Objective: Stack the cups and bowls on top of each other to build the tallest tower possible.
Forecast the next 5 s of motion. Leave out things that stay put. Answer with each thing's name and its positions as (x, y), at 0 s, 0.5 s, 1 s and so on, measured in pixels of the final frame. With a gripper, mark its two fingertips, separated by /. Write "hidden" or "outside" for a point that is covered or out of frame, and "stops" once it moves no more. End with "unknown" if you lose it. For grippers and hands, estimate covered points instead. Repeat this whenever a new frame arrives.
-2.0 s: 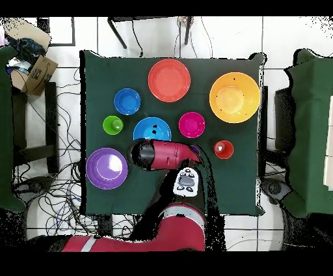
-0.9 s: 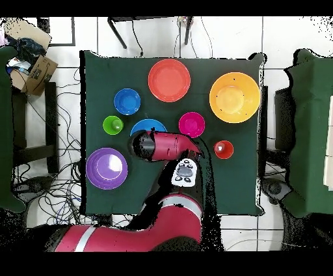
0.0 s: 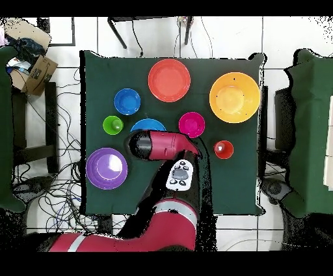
large blue bowl: (148, 137) (148, 137) (148, 137) (149, 137) (147, 137) (147, 136) (146, 132) (149, 125) (154, 118) (154, 113) (154, 113)
gripper: (158, 138)/(167, 138) (160, 139)/(170, 139) (162, 140)/(171, 140) (162, 141)/(171, 141) (164, 137)/(167, 137) (163, 133)/(164, 133) (160, 132)/(160, 132) (163, 125)/(163, 125) (171, 119)/(171, 119) stops

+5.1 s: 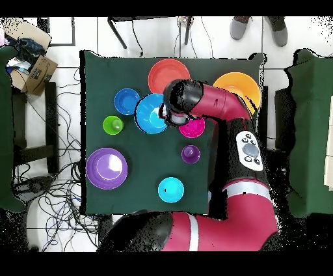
large blue bowl: (155, 114) (166, 115) (178, 115) (181, 118) (180, 123) (179, 125) (179, 125) (179, 122) (181, 119) (182, 120) (183, 123)
gripper: (172, 117)/(172, 117) (182, 120)/(182, 120) (197, 119)/(197, 119) (200, 122)/(200, 122) (196, 125)/(196, 125) (196, 126)/(196, 126) (195, 125)/(195, 125) (195, 123)/(195, 123) (197, 121)/(197, 121) (199, 121)/(199, 121) (200, 123)/(200, 123)

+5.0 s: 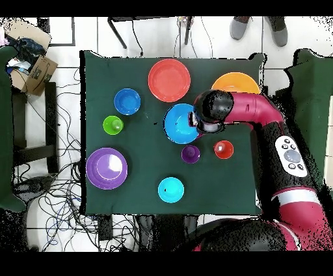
large blue bowl: (183, 123) (181, 130) (182, 131) (183, 129) (179, 127) (176, 125) (177, 122) (177, 122) (176, 123) (173, 123) (169, 129)
small pink bowl: (194, 125) (194, 120) (194, 118) (196, 119) (197, 119) (198, 119) (198, 120) (198, 120) (198, 120) (198, 120) hidden
gripper: (200, 123)/(200, 123) (197, 127)/(197, 127) (198, 129)/(198, 129) (199, 128)/(199, 128) (195, 126)/(195, 126) (192, 124)/(192, 124) (195, 122)/(195, 122) (194, 123)/(194, 123) (193, 123)/(193, 123) (191, 123)/(191, 123) (186, 128)/(186, 128)

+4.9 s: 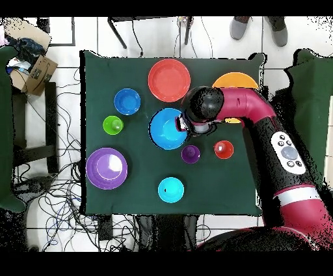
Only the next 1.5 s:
large blue bowl: (170, 129) (169, 131) (171, 133) (171, 137)
gripper: (187, 128)/(187, 128) (186, 130)/(186, 130) (187, 131)/(187, 131) (188, 134)/(188, 134)

